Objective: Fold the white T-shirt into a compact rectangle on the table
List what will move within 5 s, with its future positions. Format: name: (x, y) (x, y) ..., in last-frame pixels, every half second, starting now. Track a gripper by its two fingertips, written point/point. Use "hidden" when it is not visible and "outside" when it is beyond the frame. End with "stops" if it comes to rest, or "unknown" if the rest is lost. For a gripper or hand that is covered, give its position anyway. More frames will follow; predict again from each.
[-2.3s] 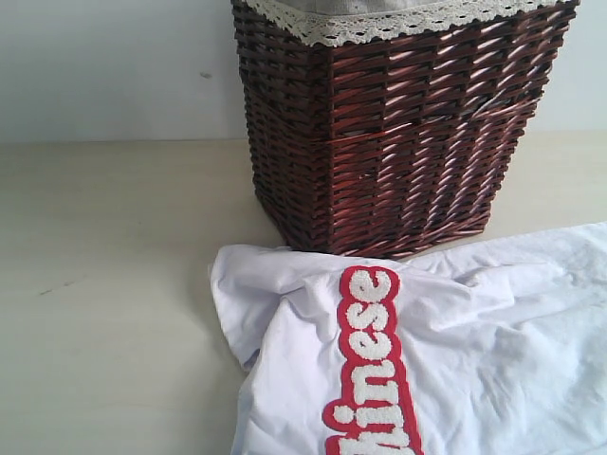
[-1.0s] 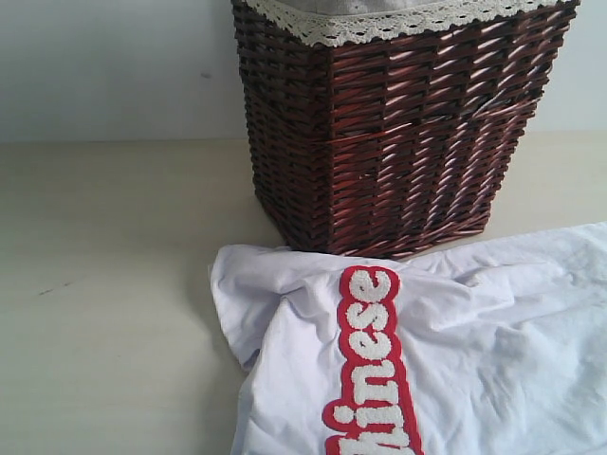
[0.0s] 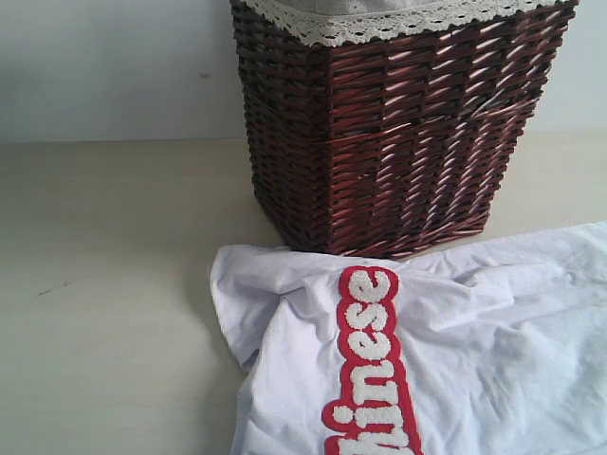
dark brown wicker basket: (395, 118) (395, 118) (395, 118) (395, 118) (392, 115) (378, 112) (358, 110) (346, 110) stops
robot's left gripper: outside (19, 258)/(20, 258) (79, 225)/(79, 226) (306, 221)/(307, 222) (378, 180)/(378, 180) (357, 125)/(358, 125) (309, 97)/(310, 98) (223, 139)/(223, 139) (287, 338)/(288, 339) (240, 321)/(234, 362) (249, 326)/(225, 381)

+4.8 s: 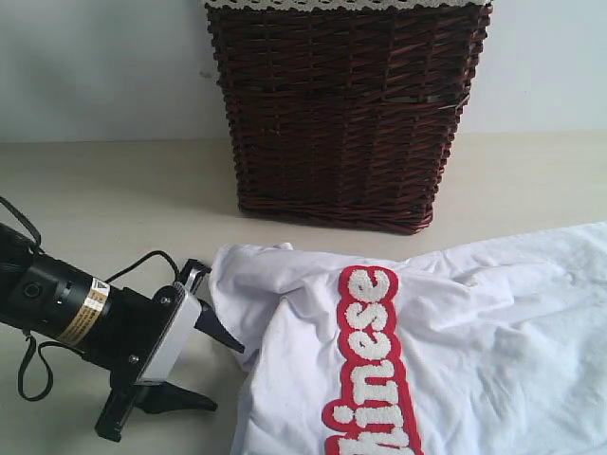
white T-shirt with red lettering: (427, 349) (427, 349) (424, 348) (413, 346) (406, 346) stops
robot's left gripper: (244, 348)/(215, 408) (257, 334)/(250, 355) (255, 341)/(255, 343) (243, 257)/(244, 258) (195, 294)/(196, 298) (198, 268)/(222, 302) (251, 227)/(258, 244) (273, 307)/(274, 307) (248, 251)/(248, 251) (252, 347)/(252, 348) (249, 260)/(249, 260)

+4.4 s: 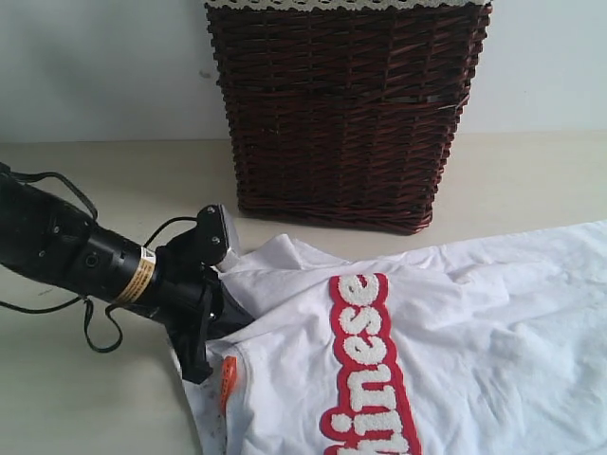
white T-shirt with red lettering: (403, 347) (402, 348) (401, 349) (386, 344) (367, 338) (356, 335) (354, 333) (353, 332) (349, 336) (341, 341) (341, 341)
robot's left gripper: (255, 334)/(255, 334) (249, 291)/(249, 292) (253, 279)/(253, 280) (243, 260)/(243, 261) (178, 235)/(179, 235) (155, 198)/(155, 198) (191, 322)/(191, 322) (160, 313)/(160, 314) (156, 359)/(156, 360) (128, 338)/(129, 338) (147, 313)/(161, 337)

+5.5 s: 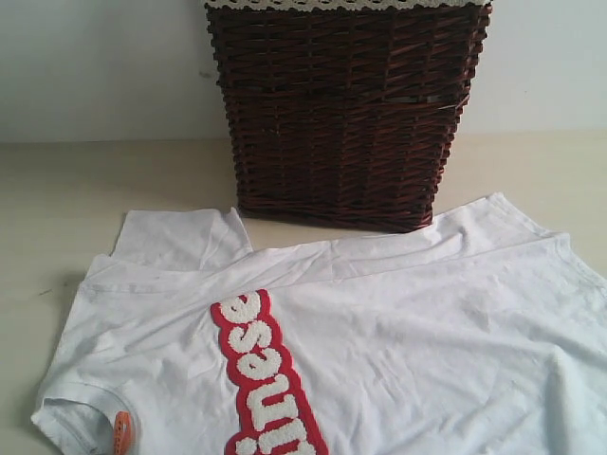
robot's left gripper: outside (100, 322)/(100, 323) outside (105, 284)/(106, 285) (124, 353)/(124, 353) (157, 402)/(157, 403) outside outside outside outside outside

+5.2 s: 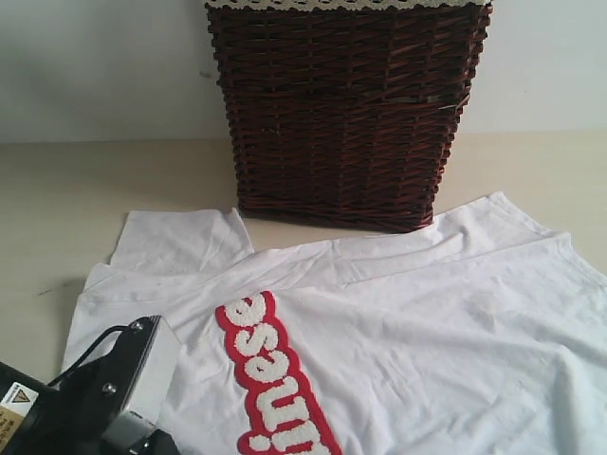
robot's left gripper: outside (194, 451)/outside (175, 411)/outside (214, 394)/outside (70, 310)/(98, 337) (109, 339)/(109, 340) (137, 320)/(137, 321) (80, 280)/(81, 280) (55, 240)/(56, 240) (123, 307)/(123, 308) outside

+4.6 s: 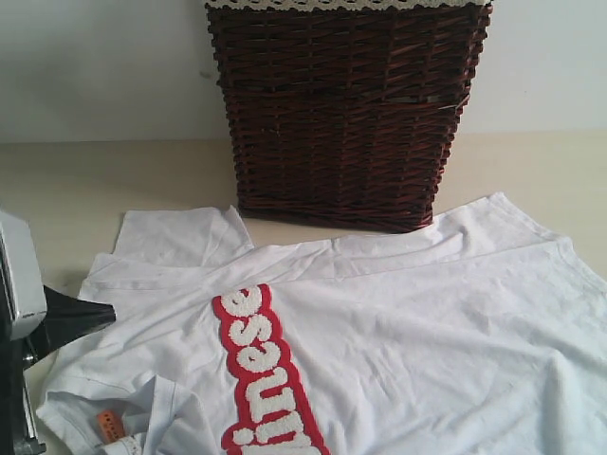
robot's left gripper: (111, 317)/(111, 318) outside outside outside outside outside outside outside outside outside outside

